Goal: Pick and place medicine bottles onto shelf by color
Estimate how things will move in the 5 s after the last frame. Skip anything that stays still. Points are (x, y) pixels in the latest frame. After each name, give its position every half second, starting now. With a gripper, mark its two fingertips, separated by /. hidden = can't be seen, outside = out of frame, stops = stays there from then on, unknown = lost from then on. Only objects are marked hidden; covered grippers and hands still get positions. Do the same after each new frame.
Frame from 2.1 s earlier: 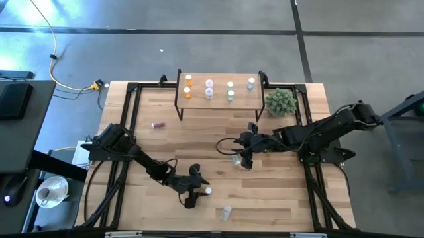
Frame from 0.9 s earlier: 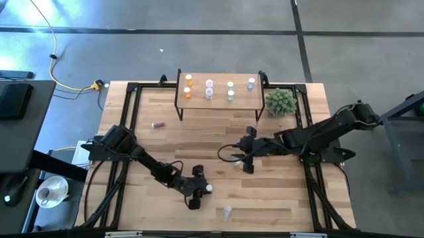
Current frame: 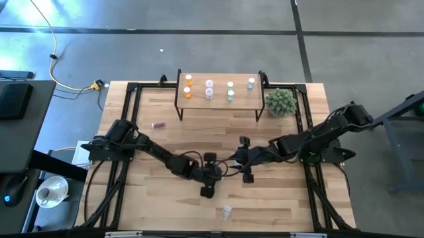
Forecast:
blue medicine bottle with white cap: (222, 169) (229, 165) (235, 165) (236, 164) (237, 164) (237, 164) (238, 160) (243, 138) (247, 117) (252, 97) (256, 82)
robot's left gripper: (221, 173)/(221, 177) (226, 165)/(226, 170) (233, 165)/(233, 169) (234, 165)/(234, 170) (236, 164)/(236, 169) (236, 164)/(236, 169) (235, 161)/(235, 170) (223, 156)/(223, 167) (217, 154)/(218, 164) (214, 143)/(216, 153) (214, 140)/(215, 151)
robot's right gripper: (229, 166)/(228, 159) (228, 167)/(228, 158) (232, 173)/(231, 164) (232, 171)/(231, 163) (233, 171)/(232, 164) (232, 170)/(232, 165) (233, 170)/(232, 165) (236, 163)/(236, 158) (238, 141)/(240, 135) (252, 93)/(256, 89) (254, 82)/(257, 79)

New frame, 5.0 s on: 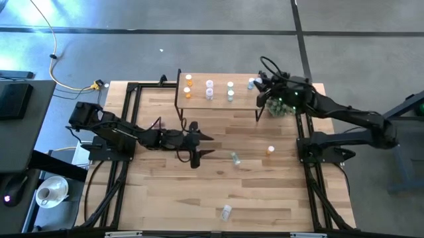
blue medicine bottle with white cap: (256, 82) (255, 84) (254, 86) (252, 88) (252, 88) (252, 89) (252, 89) (252, 91) stops
robot's right gripper: (254, 82)/(257, 79) (250, 87)/(253, 85) (247, 91)/(250, 89) (248, 92)/(252, 90) (248, 92)/(252, 90) (248, 92)/(252, 90) (249, 91)/(252, 89) (248, 92)/(253, 89) (250, 90)/(255, 87) (263, 102)/(267, 99) (270, 128)/(273, 123)

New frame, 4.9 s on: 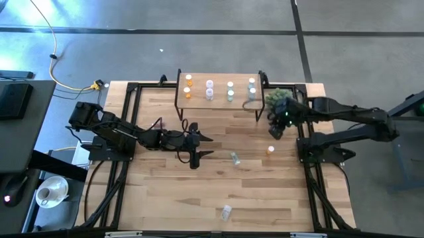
orange medicine bottle with white cap: (270, 151) (270, 151) (270, 151) (270, 151) (270, 151) (270, 151) (270, 151) (269, 151) (268, 151) (258, 153) (252, 154)
robot's right gripper: (269, 123)/(272, 118) (273, 143)/(276, 138) (272, 153)/(275, 149) (272, 158)/(276, 155) (269, 163)/(274, 160) (266, 160)/(272, 156) (265, 157)/(271, 153) (265, 154)/(271, 151) (267, 153)/(269, 152) (259, 159)/(262, 157) (253, 157)/(254, 156)

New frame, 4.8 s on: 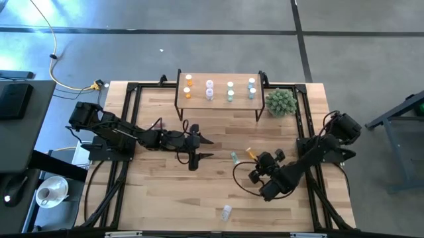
orange medicine bottle with white cap: (252, 154) hidden hidden hidden hidden hidden (242, 151) (232, 150) (227, 153) (223, 157) (220, 152)
robot's left gripper: (213, 144)/(213, 154) (213, 144)/(213, 154) (213, 144)/(213, 154) (213, 144)/(213, 155) (213, 144)/(213, 154) (212, 145)/(212, 155) (212, 145)/(212, 155) (215, 148)/(214, 158) (217, 151)/(215, 162) (210, 144)/(209, 155) (198, 136)/(198, 147)
robot's right gripper: (254, 158)/(256, 157) (250, 156)/(253, 152) (252, 157)/(256, 152) (250, 159)/(255, 153) (251, 158)/(255, 154) (251, 157)/(253, 155) (241, 153)/(243, 151) (229, 151)/(230, 147) (220, 158)/(220, 154) (220, 160)/(221, 156) (216, 148)/(217, 145)

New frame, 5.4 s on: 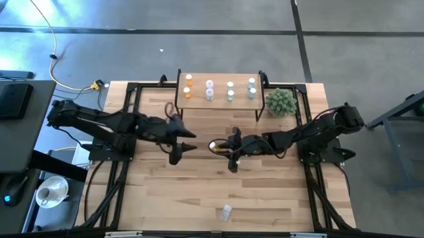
orange medicine bottle with white cap: (217, 147) (218, 155) (218, 156) (217, 155) (216, 155) (215, 155) (215, 154) (207, 132) (197, 104) (189, 81) (188, 81)
robot's left gripper: (196, 137)/(197, 147) (208, 148)/(209, 158) (211, 150)/(211, 160) (213, 149)/(213, 159) (213, 150)/(213, 158) (213, 150)/(214, 157) (213, 151)/(214, 156) (212, 148)/(213, 153) (201, 118)/(203, 123) (185, 97)/(188, 101) (184, 96)/(187, 99)
robot's right gripper: (215, 151)/(216, 148) (216, 161)/(216, 157) (216, 161)/(216, 158) (214, 160)/(214, 157) (214, 160)/(214, 157) (214, 160)/(214, 156) (214, 159)/(214, 155) (215, 159)/(215, 150) (225, 158)/(225, 149) stops

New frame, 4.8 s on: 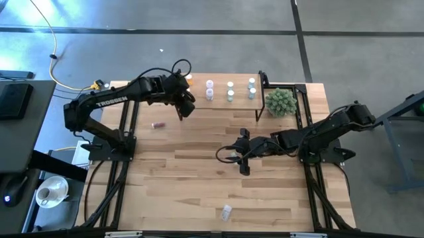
orange medicine bottle with white cap: (188, 81) hidden hidden hidden hidden (187, 92) (187, 92) (187, 94) (187, 99) stops
robot's left gripper: (184, 96)/(187, 100) (185, 96)/(188, 99) (185, 93)/(189, 96) (187, 91)/(191, 95) (188, 98)/(192, 101) (186, 96)/(190, 99) (186, 96)/(190, 100) (187, 94)/(193, 99) (187, 91)/(192, 96) (178, 107)/(183, 114) (166, 126)/(170, 134)

